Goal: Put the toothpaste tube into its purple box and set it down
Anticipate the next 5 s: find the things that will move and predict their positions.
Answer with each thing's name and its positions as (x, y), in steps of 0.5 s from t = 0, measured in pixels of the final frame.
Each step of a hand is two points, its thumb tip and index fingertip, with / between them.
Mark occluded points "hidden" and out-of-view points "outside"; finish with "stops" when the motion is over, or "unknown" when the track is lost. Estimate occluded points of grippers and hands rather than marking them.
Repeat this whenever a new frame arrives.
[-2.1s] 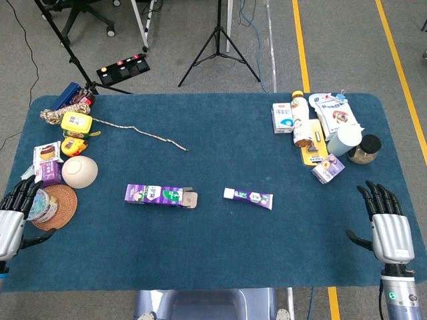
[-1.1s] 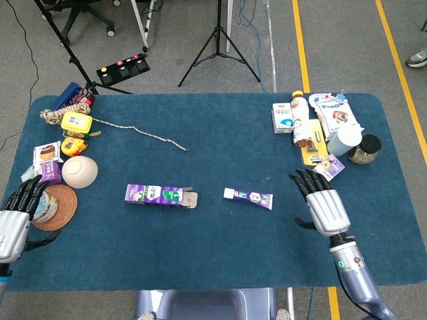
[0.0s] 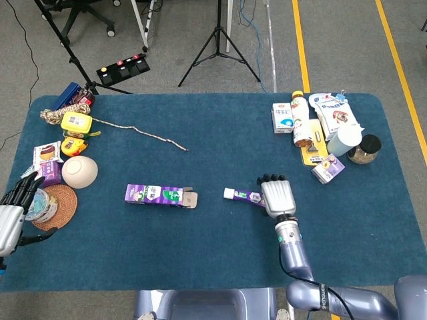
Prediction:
purple toothpaste box: (161, 195) (161, 195) (161, 195) (161, 195) (161, 195) (161, 195) (161, 195) (161, 197) (178, 198) (199, 199) (208, 198)
purple toothpaste tube with white cap: (248, 197) (248, 197) (248, 197) (245, 195) (251, 194) (263, 195) (267, 196) (269, 198) (270, 204) (271, 209) (266, 211)
left robot hand: (57, 229)/(45, 177) (58, 228)/(46, 177) (61, 227)/(51, 177) (65, 228)/(56, 178) (85, 227)/(89, 179) (132, 219)/(154, 180) (141, 209)/(166, 174) (144, 206)/(163, 183) (160, 205)/(180, 185) (181, 203)/(202, 184) (189, 203)/(210, 182)
right robot hand: (264, 212)/(258, 181) (258, 210)/(253, 183) (256, 206)/(252, 183) (255, 202)/(251, 183) (260, 202)/(257, 183) (272, 203)/(269, 183) (276, 204)/(273, 184) (278, 207)/(275, 187) (280, 212)/(276, 192) (281, 217)/(277, 196) (277, 219)/(272, 198)

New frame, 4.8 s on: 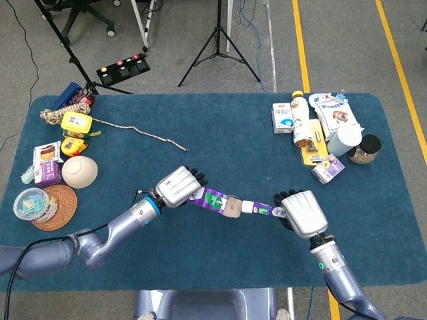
purple toothpaste box: (205, 198) (212, 199) (214, 199) (213, 199) (214, 199) (218, 199) (221, 199) (223, 199) (222, 201) (223, 195) (204, 184)
purple toothpaste tube with white cap: (269, 211) (263, 212) (260, 212) (259, 211) (258, 210) (254, 209) hidden hidden hidden hidden hidden
left robot hand: (186, 203)/(207, 182) (193, 204)/(213, 183) (196, 204)/(216, 183) (195, 204)/(215, 183) (197, 205)/(216, 183) (199, 204)/(218, 181) (204, 206)/(221, 183) (207, 207)/(223, 183) (214, 214)/(227, 187) (218, 209)/(227, 183) (190, 191)/(204, 168)
right robot hand: (280, 218)/(275, 197) (274, 220)/(268, 199) (271, 220)/(265, 199) (270, 219)/(264, 198) (270, 217)/(262, 197) (268, 216)/(262, 196) (255, 215)/(250, 196) (245, 214)/(241, 197) (236, 209)/(233, 169) (258, 203)/(245, 161) (286, 195)/(273, 153)

